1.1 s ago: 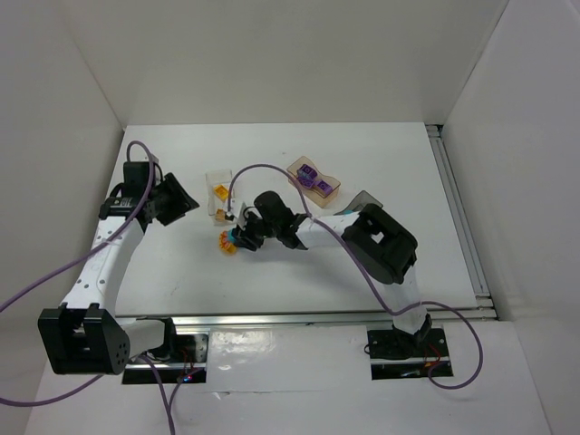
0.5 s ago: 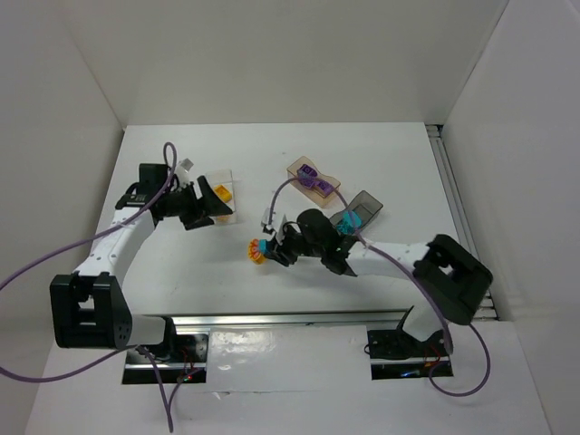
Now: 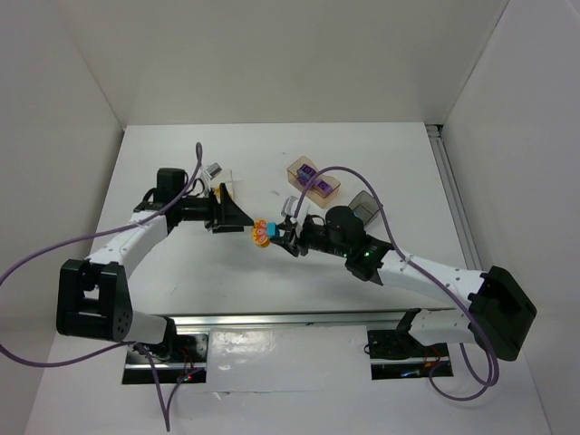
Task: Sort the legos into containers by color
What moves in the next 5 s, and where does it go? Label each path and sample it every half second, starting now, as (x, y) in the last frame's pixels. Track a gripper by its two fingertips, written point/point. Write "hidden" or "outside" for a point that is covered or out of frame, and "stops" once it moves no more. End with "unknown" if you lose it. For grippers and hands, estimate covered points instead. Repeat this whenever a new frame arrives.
orange rounded lego piece: (261, 233) (261, 232) (262, 231) (263, 229) (264, 226) (264, 226) (263, 226) (262, 224) (253, 219) (243, 214) (233, 208)
teal lego brick: (271, 229) (272, 228) (273, 226) (275, 225) (277, 225) (277, 228) (276, 227) (278, 226) (304, 224) (329, 221) (351, 218)
robot's left gripper: (244, 229)/(253, 223) (251, 234)/(257, 231) (260, 231)/(264, 229) (262, 226)/(264, 224) (263, 224)/(266, 222) (264, 224)/(266, 223) (264, 224)/(266, 223) (263, 223)/(266, 221) (250, 215)/(253, 212) (235, 208)/(241, 205) (228, 208)/(236, 204)
robot's right gripper: (271, 238)/(275, 227) (272, 237)/(277, 226) (272, 236)/(277, 225) (272, 235)/(277, 224) (274, 233)/(279, 222) (272, 238)/(283, 217) (270, 236)/(278, 219) (271, 235)/(276, 223) (296, 223)/(304, 215) (352, 199)/(363, 200) (351, 195)/(376, 200)

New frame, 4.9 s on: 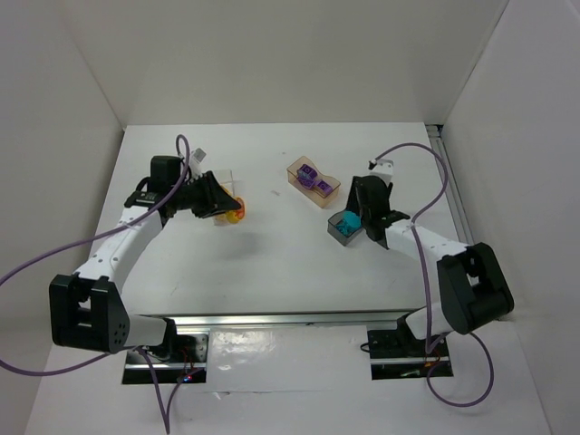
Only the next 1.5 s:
orange rounded lego piece: (235, 210) (229, 203) (224, 197) (222, 195)
robot's left gripper: (230, 209)/(237, 205) (210, 189)/(219, 185) (203, 190)/(225, 181) (192, 173)/(218, 163)
robot's right gripper: (355, 198)/(373, 201) (356, 180)/(383, 186) (357, 184)/(386, 190) (356, 187)/(386, 194)

